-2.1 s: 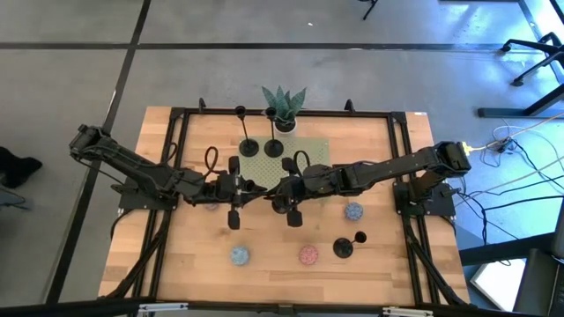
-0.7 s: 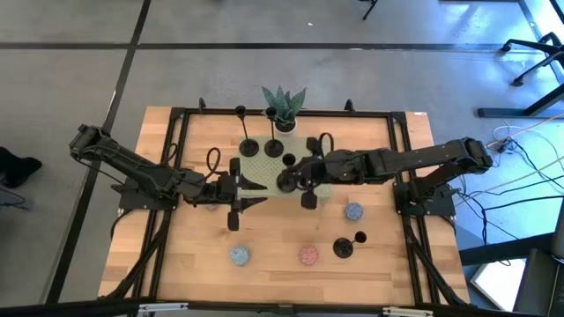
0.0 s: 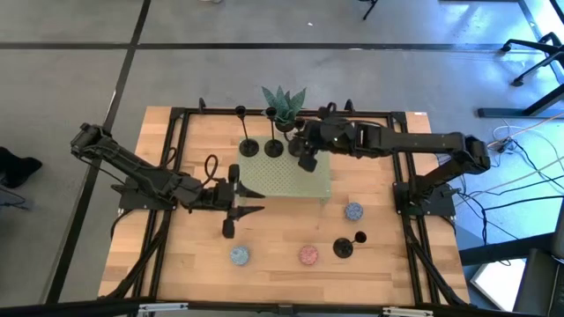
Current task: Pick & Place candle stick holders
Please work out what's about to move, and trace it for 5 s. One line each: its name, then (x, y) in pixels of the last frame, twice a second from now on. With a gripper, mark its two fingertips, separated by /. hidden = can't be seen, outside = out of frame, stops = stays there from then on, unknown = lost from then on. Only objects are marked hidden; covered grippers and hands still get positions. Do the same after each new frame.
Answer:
robot's right gripper: (294, 136)/(294, 135) (291, 135)/(292, 134) (291, 135)/(292, 134) (291, 135)/(291, 134) (292, 133)/(292, 132) (291, 134)/(292, 133) (290, 133)/(291, 132) (290, 134)/(290, 132) (293, 131)/(293, 129) (293, 132)/(295, 128) (295, 131)/(298, 123)

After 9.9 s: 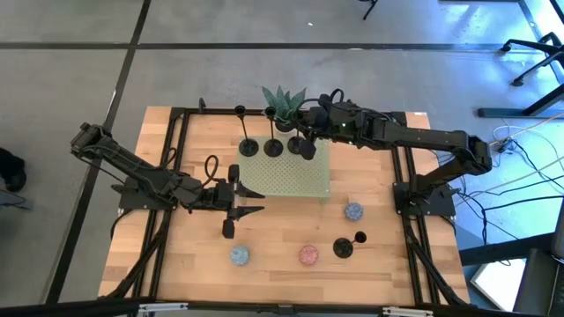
robot's right gripper: (290, 123)/(291, 121) (290, 125)/(290, 124) (289, 125)/(290, 123) (288, 126)/(289, 125) (289, 127)/(290, 125) (289, 127)/(290, 125) (291, 127)/(294, 122) (294, 131)/(297, 126) (315, 148)/(317, 143) (354, 204)/(353, 198) (372, 233)/(369, 227)

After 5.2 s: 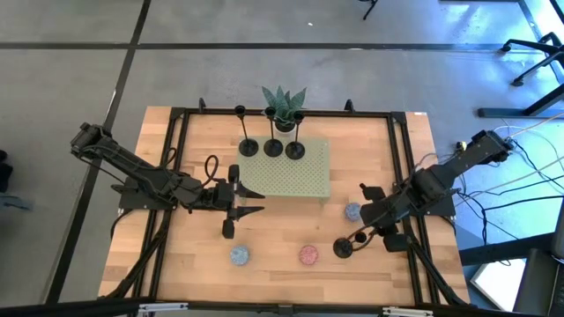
black candlestick holder: (349, 245) (349, 245) (349, 245) (349, 245) (349, 244) (349, 243) (345, 218) (340, 192) (335, 166) (328, 141) (322, 137)
robot's right gripper: (370, 234)/(367, 228) (369, 236)/(366, 230) (353, 238)/(350, 231) (356, 240)/(353, 234) (355, 247)/(351, 240) (350, 240)/(348, 235) (346, 233)/(345, 229) (344, 196)/(344, 192) (339, 146)/(341, 143) (330, 124)/(331, 122) (323, 119)/(325, 116)

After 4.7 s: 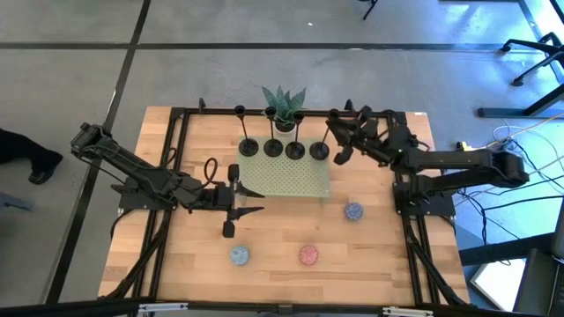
robot's left gripper: (265, 198)/(265, 207) (264, 197)/(264, 207) (264, 197)/(264, 207) (264, 197)/(264, 207) (264, 197)/(264, 207) (263, 200)/(262, 209) (244, 208)/(244, 216) (219, 213)/(221, 224) (201, 193)/(207, 207) (205, 192)/(210, 206) (207, 192)/(212, 206)
robot's right gripper: (327, 120)/(328, 117) (321, 119)/(323, 117) (320, 121)/(321, 119) (318, 124)/(322, 117) (318, 136)/(323, 126) (323, 148)/(327, 138) (323, 180)/(321, 168) stops

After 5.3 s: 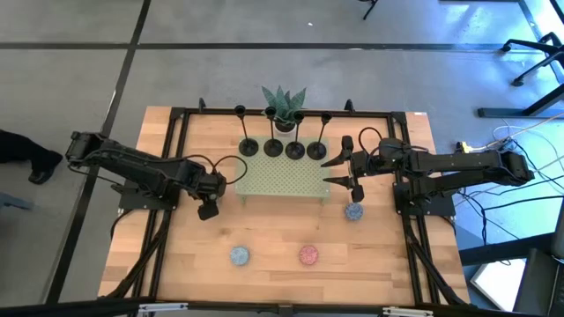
mauve round candle tin: (211, 202) (211, 202) (211, 202) (211, 202) (211, 202) (211, 202) (211, 202) (211, 202) (217, 199) (227, 180) (241, 180)
robot's left gripper: (208, 191)/(212, 206) (212, 190)/(215, 205) (212, 192)/(215, 207) (211, 194)/(214, 211) (211, 194)/(215, 210) (212, 196)/(216, 212) (212, 197)/(215, 212) (210, 201)/(215, 214) (215, 193)/(219, 207) (226, 171)/(230, 188) (241, 170)/(242, 188)

